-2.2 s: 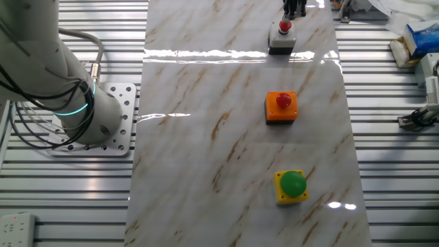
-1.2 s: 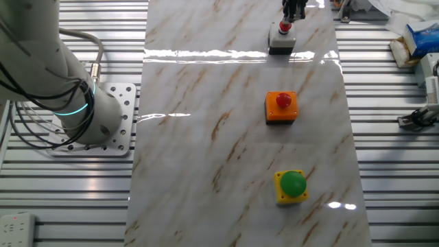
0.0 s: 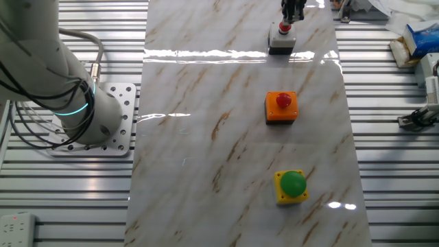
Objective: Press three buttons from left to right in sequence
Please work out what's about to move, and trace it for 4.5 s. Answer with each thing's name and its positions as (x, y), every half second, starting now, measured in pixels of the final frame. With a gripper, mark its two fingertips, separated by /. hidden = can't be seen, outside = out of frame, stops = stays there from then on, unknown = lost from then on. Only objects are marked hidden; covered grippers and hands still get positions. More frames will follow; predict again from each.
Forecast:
gripper: (285, 26)/(285, 26) (284, 26)/(284, 26) (285, 24)/(285, 24) (284, 21)/(284, 21) (285, 16)/(285, 16) (286, 32)/(286, 32) (287, 52)/(287, 52) (288, 59)/(288, 59) stops

